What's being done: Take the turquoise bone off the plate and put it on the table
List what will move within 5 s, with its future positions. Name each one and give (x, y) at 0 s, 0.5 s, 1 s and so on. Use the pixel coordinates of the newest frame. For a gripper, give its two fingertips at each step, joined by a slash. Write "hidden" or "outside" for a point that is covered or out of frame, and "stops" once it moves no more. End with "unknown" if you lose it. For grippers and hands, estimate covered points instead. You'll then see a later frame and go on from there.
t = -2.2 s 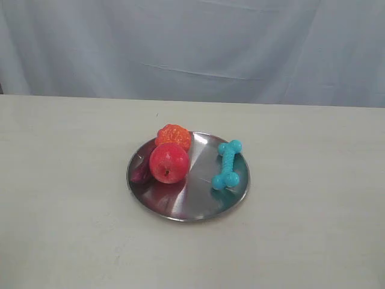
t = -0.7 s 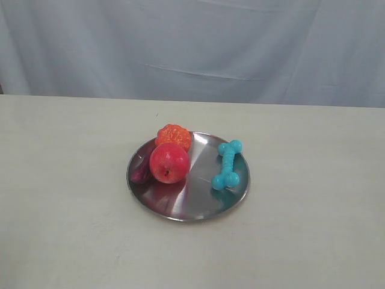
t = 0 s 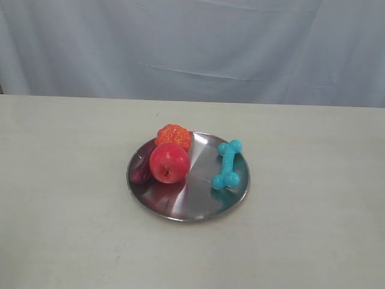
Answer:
turquoise toy bone: (227, 165) (227, 165) (227, 165) (227, 165) (227, 165) (227, 154) (248, 127) (325, 72) (305, 152) (277, 172) (278, 176)
robot's right gripper: outside (321, 20)/(321, 20) (259, 102)/(259, 102) (223, 153)/(248, 148) (215, 158)/(240, 156) (217, 168)/(236, 166) (223, 119)/(239, 118) (328, 74)/(347, 75) (293, 160)/(309, 162) (270, 173)/(284, 175) (269, 173)/(285, 174)

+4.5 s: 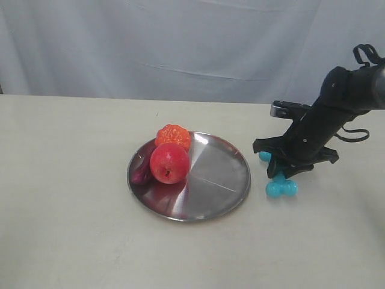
robot's right gripper: (270, 173)/(284, 175) (269, 173)/(285, 174) (293, 104)/(294, 104) outside outside outside outside outside outside outside outside

